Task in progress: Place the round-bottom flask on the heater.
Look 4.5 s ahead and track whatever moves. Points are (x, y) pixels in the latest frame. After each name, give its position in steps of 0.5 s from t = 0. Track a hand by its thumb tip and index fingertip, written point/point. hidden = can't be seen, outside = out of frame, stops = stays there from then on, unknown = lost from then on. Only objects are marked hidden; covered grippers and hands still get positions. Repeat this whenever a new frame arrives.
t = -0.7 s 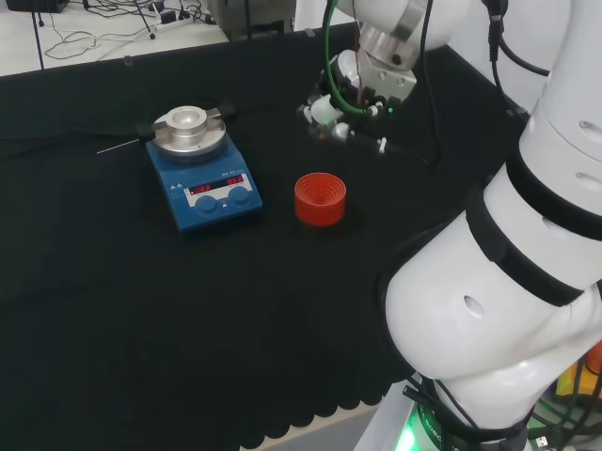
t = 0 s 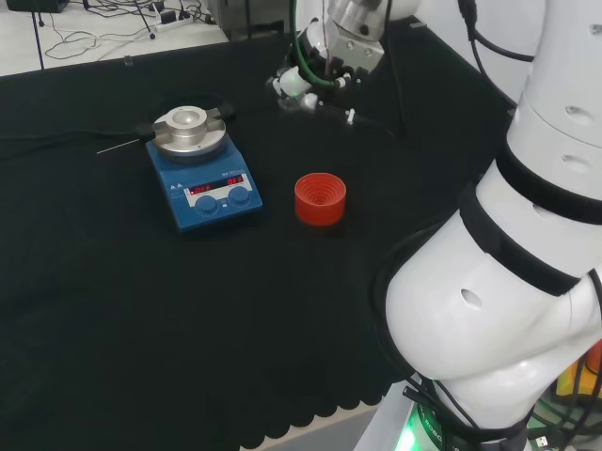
clear glass round-bottom flask: (291, 98) (254, 92) (216, 86) (205, 94) (194, 103) (185, 110) stops
five-fingered robot hand: (307, 101)/(277, 86) (270, 91)/(239, 79) (233, 81)/(202, 72) (220, 87)/(189, 81) (207, 93)/(177, 90) (197, 98)/(167, 97) (202, 101)/(171, 100) (206, 99)/(173, 97) (209, 91)/(174, 86) (212, 86)/(175, 80)

